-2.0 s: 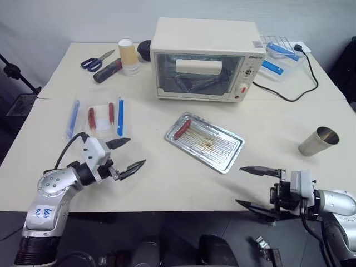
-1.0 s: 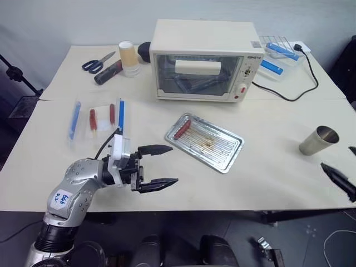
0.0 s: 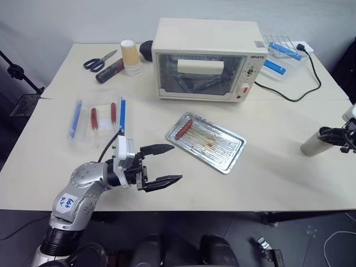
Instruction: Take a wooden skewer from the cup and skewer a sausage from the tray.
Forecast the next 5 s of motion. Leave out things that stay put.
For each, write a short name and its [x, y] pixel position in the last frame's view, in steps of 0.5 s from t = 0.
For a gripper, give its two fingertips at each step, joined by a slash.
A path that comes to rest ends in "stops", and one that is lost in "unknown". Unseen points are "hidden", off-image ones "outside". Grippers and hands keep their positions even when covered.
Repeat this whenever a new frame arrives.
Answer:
wooden skewer: hidden [328, 135] [296, 100] [220, 106] [211, 113] [210, 111] [147, 136] [118, 142] [126, 141] stops
red sausage: [184, 129] [184, 129] [182, 129] [187, 129] [187, 129] hidden [185, 129] [184, 129] [180, 130] [176, 131] [172, 132]
foil tray: [206, 143] [206, 143] [204, 142] [209, 142] [209, 142] [209, 142] [207, 142] [206, 142] [202, 142] [199, 144] [195, 146]
left gripper: [175, 147]/[182, 176] [173, 145]/[181, 174] [170, 134]/[180, 161] [188, 105]/[203, 126] [208, 101]/[218, 114] [213, 104]/[217, 109] [145, 134]/[147, 137] [118, 140]/[120, 142] [125, 139]/[127, 141] stops
right gripper: [320, 132]/[318, 137] [337, 116]/[335, 119] [312, 80]/[311, 83] [241, 82]/[241, 85] [231, 90]/[231, 92] [231, 90]/[231, 93] [248, 137]/[241, 158] [209, 125]/[200, 145] [177, 121]/[175, 142] [174, 120]/[175, 142] [171, 119]/[175, 141]

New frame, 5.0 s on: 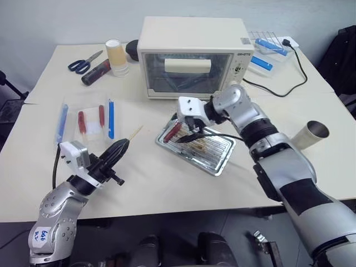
wooden skewer: [127, 142] [130, 141] [132, 141] [133, 140] [133, 140] [134, 140] [140, 145] [149, 155] [159, 165] [164, 164] [171, 163]
red sausage: [172, 132] [174, 133] [176, 133] [178, 133] [179, 136] [180, 136] [185, 139] [193, 146] [201, 152] [201, 156] [202, 157]
left gripper: [127, 139]/[130, 141] [130, 138]/[132, 140] [132, 137]/[134, 140] [133, 137]/[135, 139] [133, 137]/[135, 139] [133, 137]/[136, 139] [140, 142]/[142, 145] [150, 152]/[151, 155] [160, 162]/[160, 165] [165, 161]/[166, 165] [171, 160]/[172, 164]
right gripper: [171, 119]/[175, 141] [168, 122]/[170, 142] [170, 125]/[170, 143] [172, 127]/[170, 144] [173, 133]/[171, 140] [174, 133]/[172, 139] [178, 137]/[177, 143] [185, 143]/[184, 149] [191, 150]/[192, 156] [192, 154]/[192, 161] [192, 155]/[193, 162]

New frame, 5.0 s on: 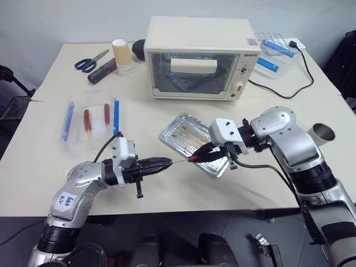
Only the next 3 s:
wooden skewer: [171, 163] [182, 157] [182, 158] [147, 156] [57, 109] [95, 129] [97, 127]
red sausage: [202, 157] [206, 153] [203, 156] [168, 149] [64, 87] [103, 118] [102, 113]
left gripper: [171, 160]/[172, 164] [183, 154]/[184, 157] [183, 155]/[184, 159] [147, 154]/[148, 156] [56, 108]/[59, 108] [81, 116]/[90, 116] [106, 151]/[116, 166]
right gripper: [192, 155]/[193, 162] [197, 151]/[197, 158] [198, 152]/[199, 163] [202, 149]/[205, 173] [219, 124]/[210, 156] [221, 110]/[205, 144] [226, 147]/[222, 179]

